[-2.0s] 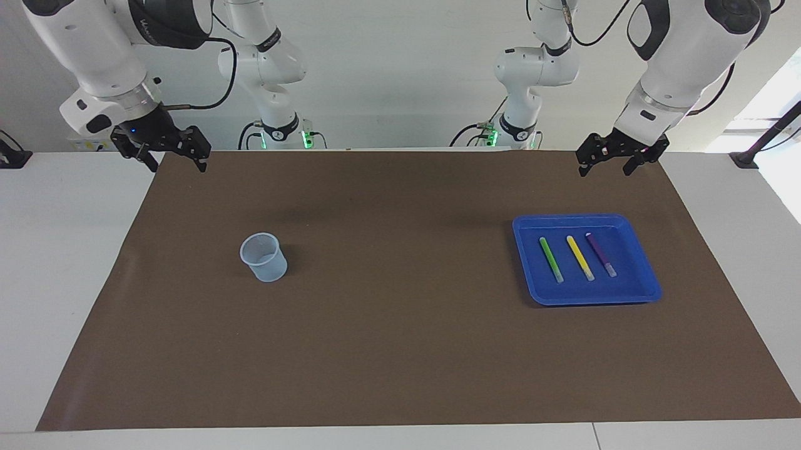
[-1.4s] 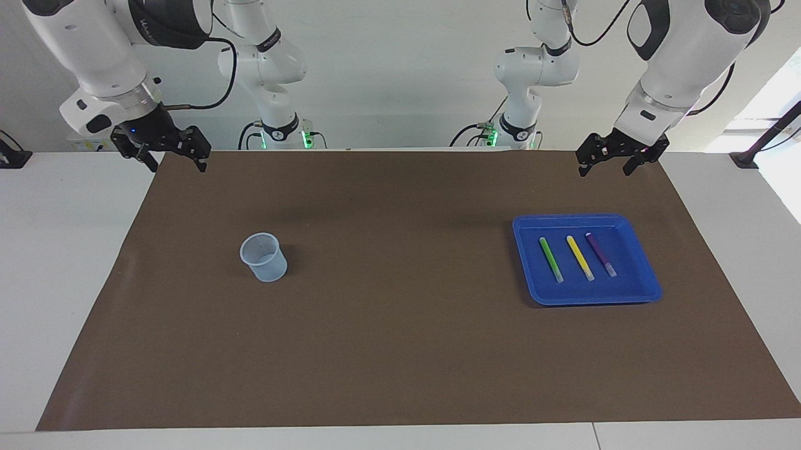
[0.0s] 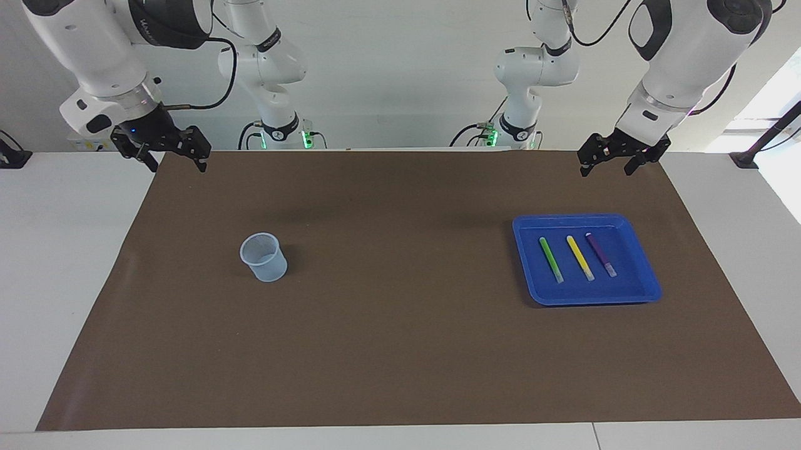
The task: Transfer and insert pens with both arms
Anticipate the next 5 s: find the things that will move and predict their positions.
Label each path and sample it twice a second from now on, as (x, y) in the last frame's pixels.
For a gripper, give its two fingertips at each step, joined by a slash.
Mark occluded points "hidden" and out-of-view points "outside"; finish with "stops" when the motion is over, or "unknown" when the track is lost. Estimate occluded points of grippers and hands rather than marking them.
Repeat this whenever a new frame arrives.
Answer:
purple pen: (601, 255) (601, 255) (601, 255) (601, 255) (601, 255) (601, 255) (601, 255) (602, 255) (602, 253) (603, 248) (572, 229)
robot's left gripper: (586, 172)/(627, 171) (586, 172)/(627, 171) (585, 172)/(626, 171) (587, 195)/(625, 193) (599, 231)/(631, 227) (599, 247)/(626, 242) (595, 257)/(618, 253) (600, 261)/(613, 258) (603, 262)/(608, 261) (608, 259)/(614, 258) (579, 237)/(583, 234)
robot's right gripper: (157, 168)/(202, 168) (157, 168)/(202, 168) (157, 168)/(202, 168) (159, 168)/(204, 168) (171, 170)/(215, 167) (182, 170)/(223, 167) (185, 169)/(226, 166) (211, 170)/(252, 160) (248, 164)/(282, 150) (285, 159)/(310, 144) (314, 157)/(336, 143)

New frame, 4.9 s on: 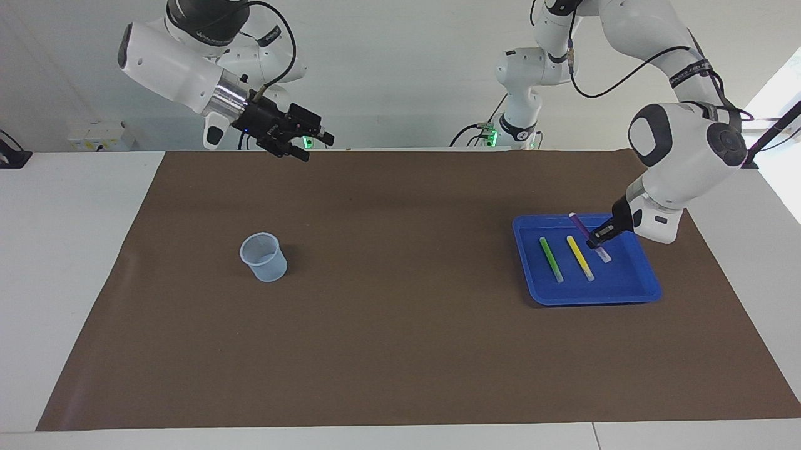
purple pen: (589, 238) (514, 201) (438, 189) (425, 182) (415, 180) (414, 180) (415, 181) (417, 182) (415, 181) (391, 183) (313, 198)
robot's left gripper: (592, 245)/(597, 243) (522, 210)/(524, 205) (443, 198)/(443, 192) (432, 190)/(432, 184) (419, 187)/(418, 181) (419, 187)/(418, 181) (420, 188)/(419, 182) (422, 189)/(421, 183) (424, 190)/(422, 182) (443, 201)/(436, 169) (493, 214)/(497, 189)
robot's right gripper: (309, 157)/(332, 142) (331, 163)/(351, 149) (366, 158)/(387, 147) (379, 167)/(402, 157) (390, 173)/(413, 163) (396, 173)/(414, 165) (396, 177)/(411, 170) (399, 178)/(407, 175) (400, 179)/(405, 177) (385, 182)/(390, 180) (293, 195)/(300, 191)

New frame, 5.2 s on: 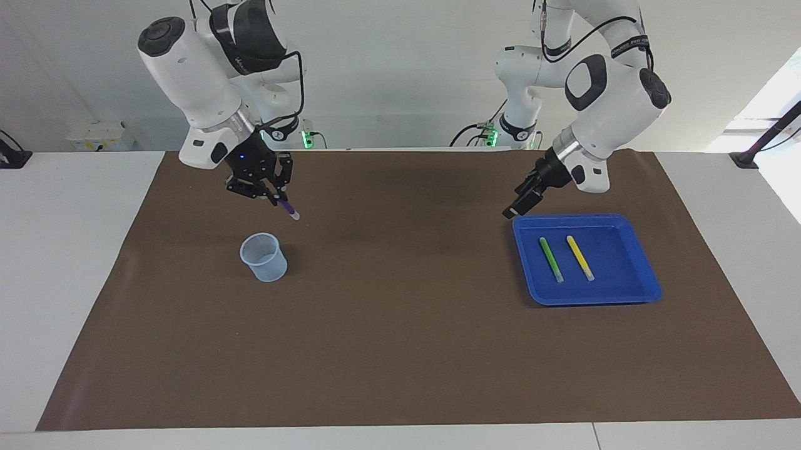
purple pen: (284, 204) (244, 229) (251, 240) (259, 246) (265, 266) stops
yellow pen: (581, 257) (581, 257) (581, 257) (581, 257) (581, 257) (583, 257) (580, 253) (552, 233) (496, 214) (451, 199) (432, 188)
robot's left gripper: (508, 215)/(519, 194) (560, 231)/(587, 222) (580, 257)/(611, 254) (577, 261)/(603, 259) (574, 262)/(596, 260) (582, 262)/(587, 262) (580, 260)/(586, 259) (554, 239)/(558, 236) (492, 215)/(493, 210) (443, 210)/(443, 204) (437, 194)/(435, 188)
robot's right gripper: (277, 203)/(284, 199) (238, 230)/(246, 227) (244, 238)/(252, 235) (253, 243)/(261, 240) (239, 244)/(269, 232) (266, 214)/(302, 194) (310, 191)/(343, 176) (335, 184)/(364, 175) (350, 187)/(374, 178) (385, 184)/(410, 174) (401, 180)/(422, 171)

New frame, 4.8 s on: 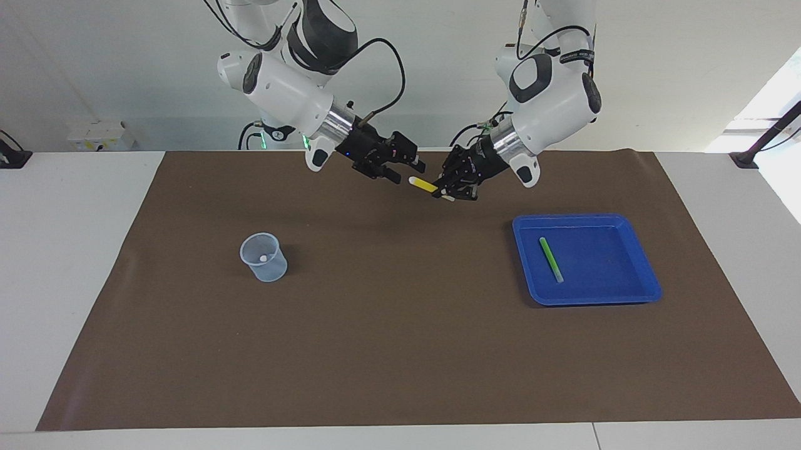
yellow pen: (432, 189) (432, 188) (432, 188) (432, 188) (432, 188) (431, 189) (408, 192) (325, 203) (266, 225) (264, 240) (266, 263)
robot's left gripper: (435, 196)/(433, 190) (436, 194)/(434, 188) (434, 194)/(433, 188) (435, 194)/(433, 188) (435, 194)/(433, 188) (435, 194)/(433, 188) (445, 201)/(436, 174) (469, 208)/(468, 181) (512, 215)/(524, 197) (546, 237)/(574, 231) (546, 256)/(578, 254)
robot's right gripper: (400, 180)/(423, 169) (406, 180)/(423, 173) (413, 179)/(428, 171) (415, 180)/(424, 176) (414, 182)/(422, 178) (415, 182)/(421, 179) (407, 186)/(413, 184) (311, 195)/(318, 192) (258, 216)/(265, 211) (256, 231)/(263, 226) (250, 233)/(269, 219)

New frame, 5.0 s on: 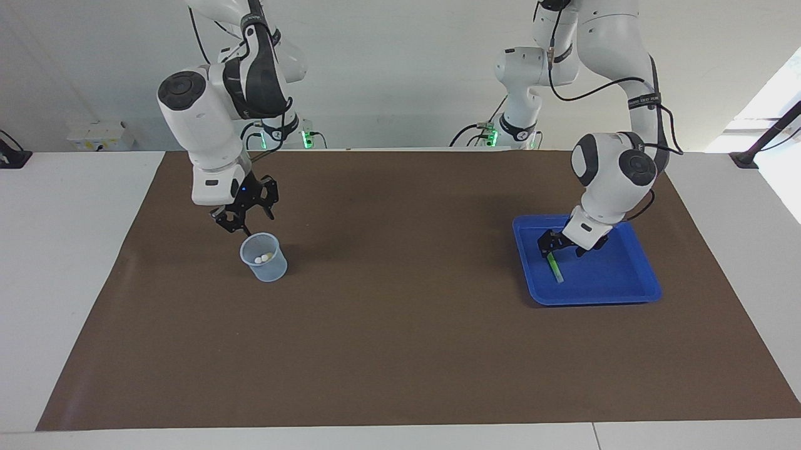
green pen: (551, 260) (551, 260) (551, 260) (553, 258) (537, 230) (485, 207) (450, 193) (440, 187) stops
robot's left gripper: (545, 256)/(577, 255) (542, 265)/(566, 264) (549, 265)/(555, 265) (551, 264)/(556, 264) (539, 238)/(543, 236) (491, 210)/(493, 205) (450, 197)/(450, 192) (445, 194)/(444, 188) stops
robot's right gripper: (249, 233)/(270, 218) (274, 219)/(307, 195) (330, 198)/(362, 187) (365, 194)/(393, 190) (372, 193)/(399, 190) (400, 184)/(429, 179) (412, 183)/(441, 178) (415, 186)/(438, 182) (419, 184)/(441, 180) (427, 184)/(435, 183) (428, 184)/(434, 183)

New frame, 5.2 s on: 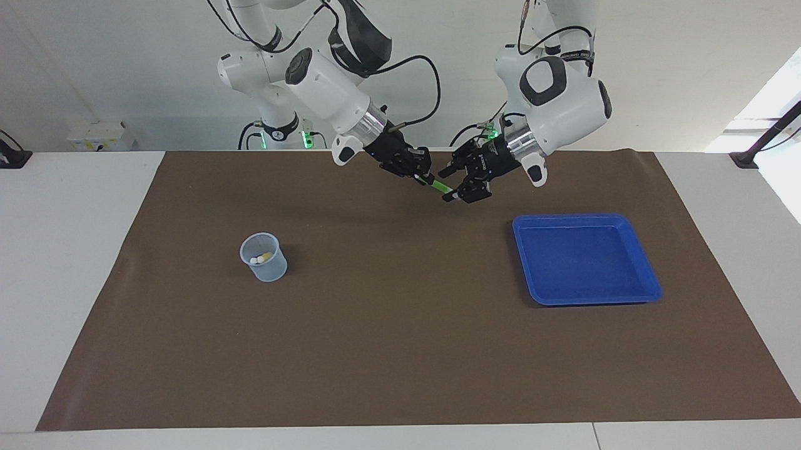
green pen: (439, 186) (346, 193) (277, 209) (253, 222) (251, 230) (268, 256) stops
robot's left gripper: (445, 199)/(441, 179) (456, 203)/(448, 172) (469, 207)/(464, 179) (529, 208)/(539, 186) (573, 187)/(606, 177) (582, 154)/(625, 154) (585, 160)/(627, 159) (588, 163)/(630, 162) stops
robot's right gripper: (427, 182)/(432, 182) (341, 190)/(348, 188) (272, 210)/(279, 206) (244, 224)/(251, 221) (248, 230)/(255, 226) (238, 235)/(262, 224) (217, 225)/(258, 209) (166, 176)/(214, 167) (149, 171)/(196, 164) (161, 167)/(208, 162) (170, 160)/(216, 158)

